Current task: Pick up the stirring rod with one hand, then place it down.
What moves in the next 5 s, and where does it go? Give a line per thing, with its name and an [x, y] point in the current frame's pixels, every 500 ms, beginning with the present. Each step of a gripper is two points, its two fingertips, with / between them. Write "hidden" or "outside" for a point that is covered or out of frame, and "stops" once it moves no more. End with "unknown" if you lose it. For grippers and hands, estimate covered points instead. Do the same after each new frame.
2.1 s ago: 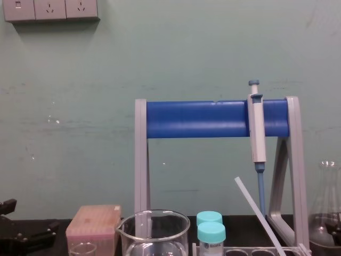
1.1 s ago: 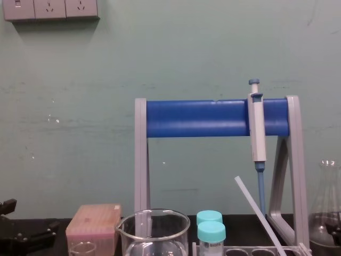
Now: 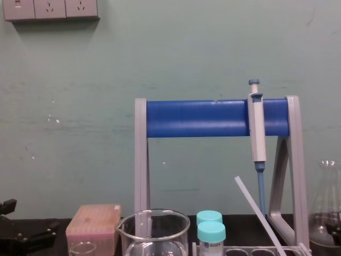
white stirring rod: [272, 237] [272, 237] [272, 237] [272, 237] [272, 237] [272, 237] [272, 237] [272, 237] [272, 237] [273, 231] [265, 173]
right gripper: [327, 227]/[340, 207] [332, 214]/[340, 193] [309, 165]/[340, 146] [253, 180]/[284, 157] [228, 199]/[258, 177] [227, 212]/[256, 191] [228, 213]/[254, 194] [233, 209]/[251, 196] [241, 206]/[249, 200] [244, 197]/[250, 193] [241, 134]/[249, 131]

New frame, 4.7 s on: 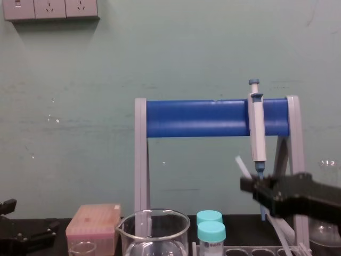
white stirring rod: [271, 219] [262, 142] [281, 155] [296, 165] stops
right gripper: [242, 184]/[249, 180] [241, 100]/[248, 98] [261, 113]/[269, 109] [276, 123]/[285, 117] stops

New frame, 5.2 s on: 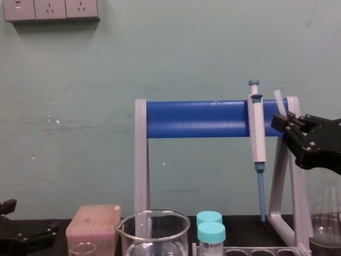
white stirring rod: [294, 164] [291, 169] [281, 181] [280, 201] [280, 217] [280, 223] [276, 229] [272, 237] stops
right gripper: [274, 121]/[282, 116] [271, 125]/[279, 121] [261, 137]/[270, 133] [259, 158]/[268, 154] [258, 175]/[267, 171] [257, 182]/[266, 176] [252, 182]/[268, 174] [251, 178]/[277, 167] [262, 166]/[298, 153] [311, 205]/[334, 190] [322, 211]/[340, 197]

